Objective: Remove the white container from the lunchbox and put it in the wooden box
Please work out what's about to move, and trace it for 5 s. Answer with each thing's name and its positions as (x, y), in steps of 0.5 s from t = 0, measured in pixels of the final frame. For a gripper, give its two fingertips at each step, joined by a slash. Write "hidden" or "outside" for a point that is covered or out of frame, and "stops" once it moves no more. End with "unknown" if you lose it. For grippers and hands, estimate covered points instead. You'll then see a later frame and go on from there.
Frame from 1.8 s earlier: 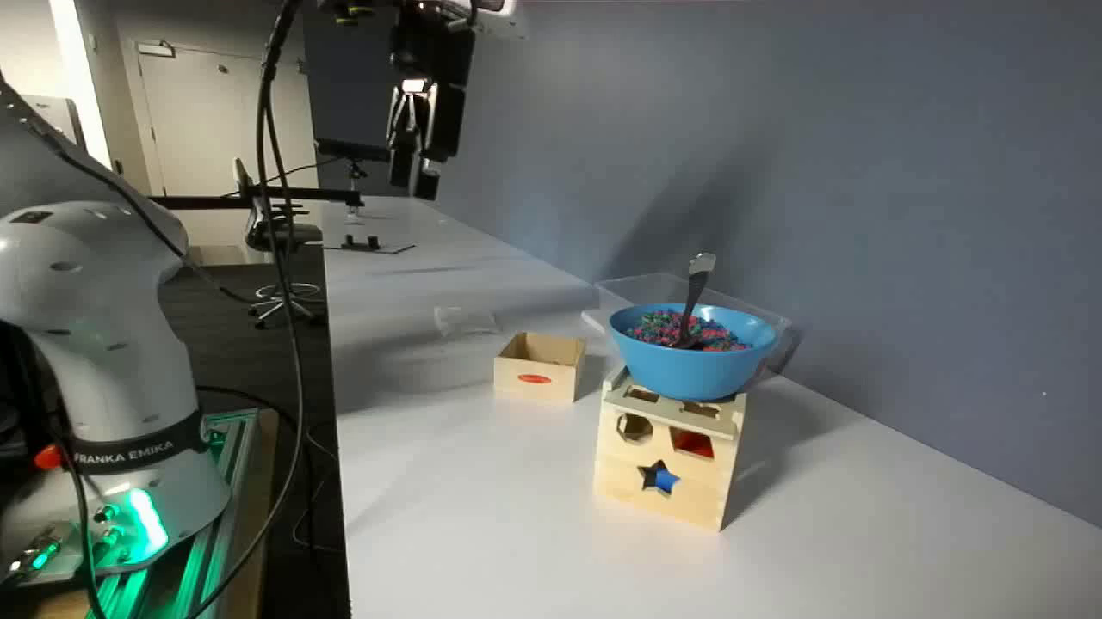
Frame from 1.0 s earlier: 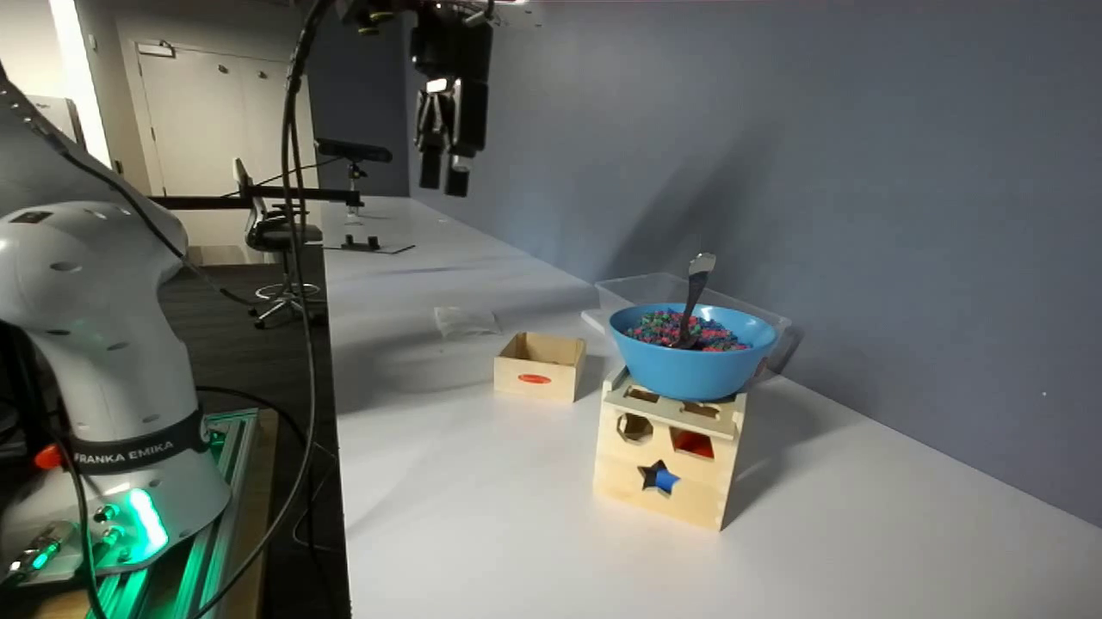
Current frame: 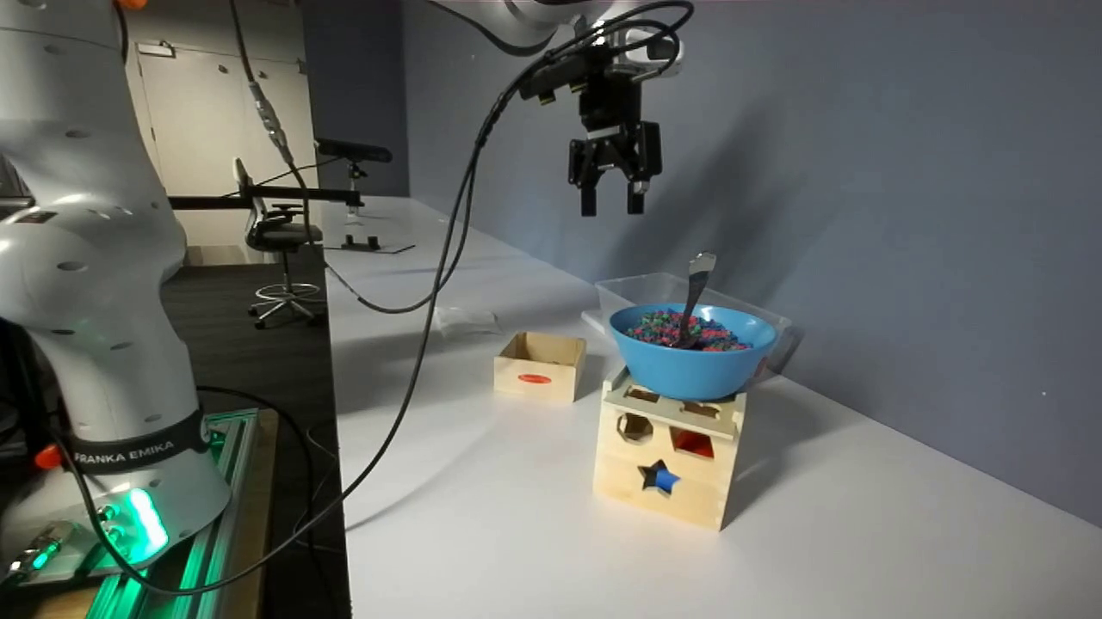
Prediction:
small white container: hidden hidden hidden hidden hidden hidden hidden hidden (651, 282) (608, 265) (557, 248)
gripper: (636, 213)/(593, 216) (639, 210)/(595, 214) (687, 233)/(644, 230) (666, 256)/(627, 242) (661, 281)/(625, 265) (653, 329)/(620, 312) (656, 327)/(629, 316) (652, 327)/(633, 320) (664, 294)/(644, 288) (632, 237)/(610, 231) (571, 241)/(551, 233)

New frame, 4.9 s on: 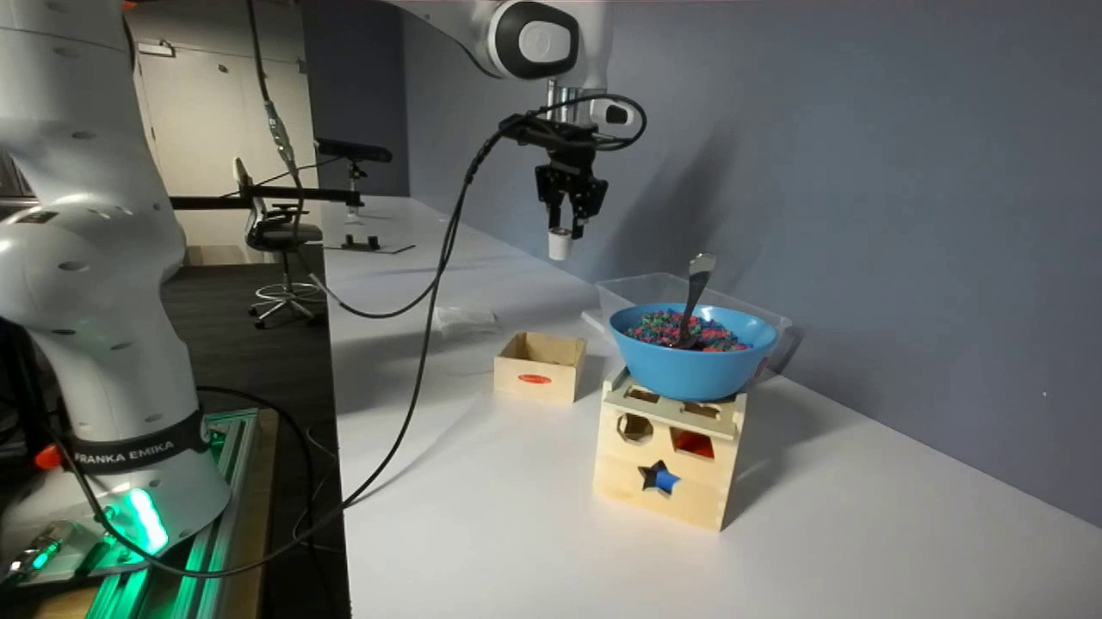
small white container: (558, 244) (553, 273) (547, 303) (542, 330) (539, 335) (536, 339) (532, 344) (530, 348) stops
gripper: (577, 238)/(557, 231) (544, 279)/(531, 268) (554, 323)/(543, 309) (557, 325)/(545, 312) (543, 323)/(531, 311) (543, 330)/(532, 319) (543, 342)/(533, 331) (542, 344)/(531, 333) (545, 344)/(529, 327) (560, 329)/(541, 309) (626, 269)/(596, 265)

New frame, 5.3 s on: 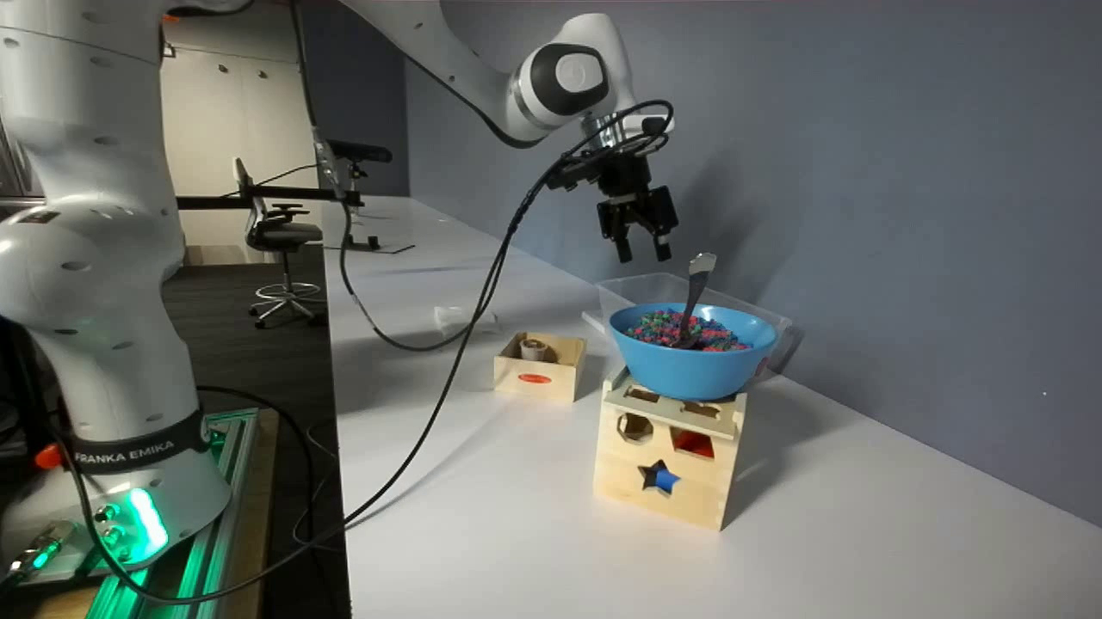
black round object: hidden hidden hidden hidden hidden hidden hidden (670, 292) (672, 245) (629, 229) (564, 264)
gripper: (664, 259)/(629, 261) (675, 266)/(639, 268) (691, 275)/(655, 276) (696, 286)/(660, 286) (682, 304)/(648, 301) (678, 321)/(645, 315) (671, 330)/(652, 326) (677, 294)/(665, 293) (689, 238)/(676, 238) (640, 222)/(628, 221) (560, 259)/(551, 256)

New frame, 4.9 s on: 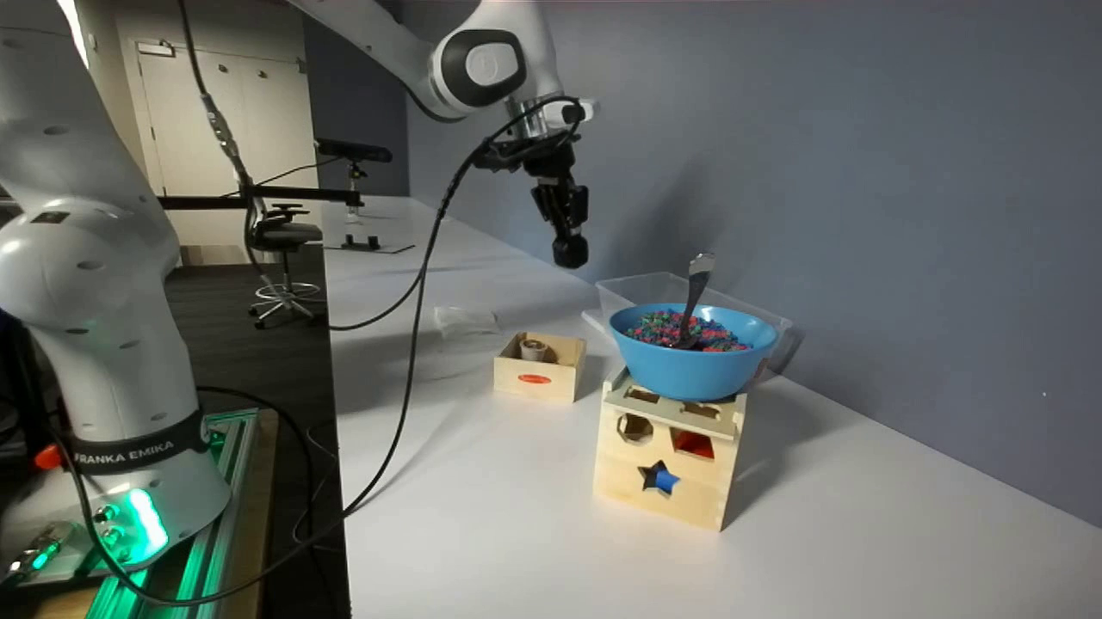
black round object: (570, 251) (549, 298) (553, 319) (559, 337) (564, 345) stops
gripper: (579, 247)/(569, 245) (552, 294)/(546, 290) (564, 330)/(558, 323) (565, 336)/(560, 329) (569, 343)/(563, 335) (571, 345)/(565, 337) (573, 344)/(561, 331) (581, 318)/(561, 300) (620, 272)/(597, 262) (682, 276)/(656, 268) (687, 283)/(660, 273)

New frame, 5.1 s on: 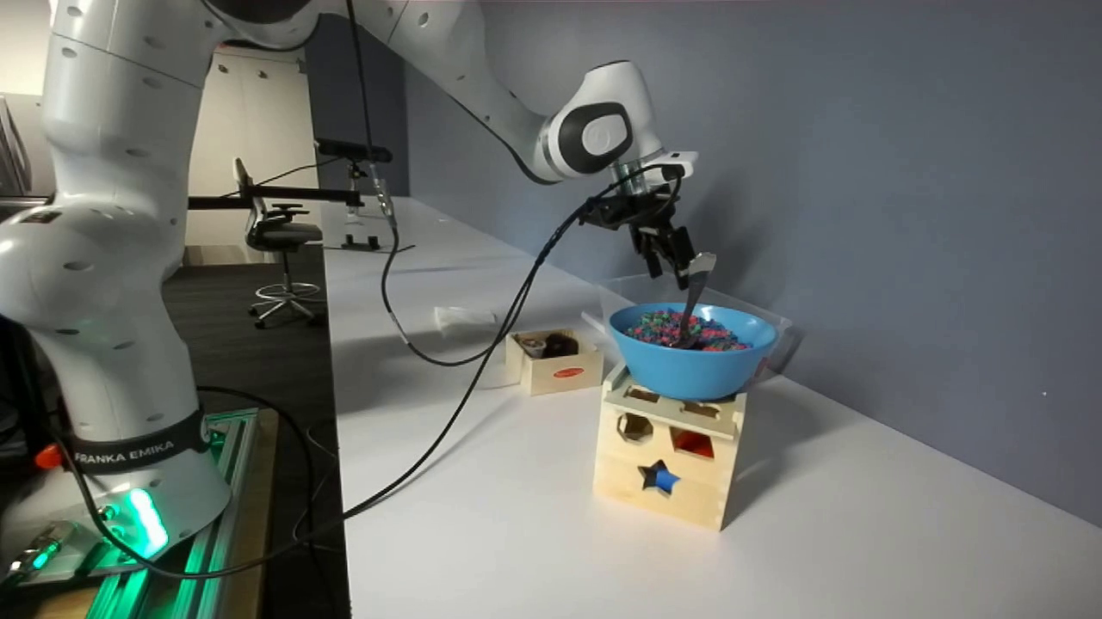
green block: hidden hidden hidden hidden hidden hidden (675, 280) (628, 285) (582, 291) (551, 298) (553, 311)
gripper: (685, 287)/(659, 277) (689, 308)/(662, 294) (699, 333)/(672, 314) (695, 343)/(670, 322) (681, 348)/(664, 333) (678, 338)/(670, 331) (688, 279)/(677, 274) (644, 257)/(633, 253) (572, 288)/(563, 282) (567, 291)/(559, 286) (568, 308)/(559, 304)

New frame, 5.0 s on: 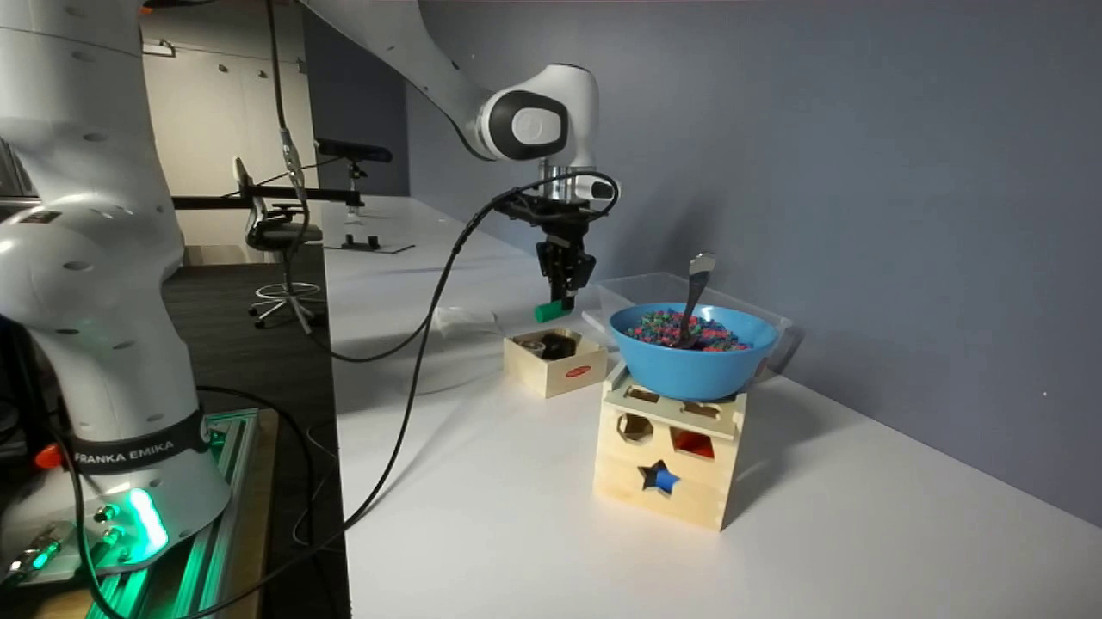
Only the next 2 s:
green block: (553, 311) (551, 329) (550, 341) hidden hidden
gripper: (568, 308)/(559, 304) (570, 327)/(560, 322) (567, 341)/(556, 337) (568, 344)/(556, 339) (579, 341)/(551, 330)

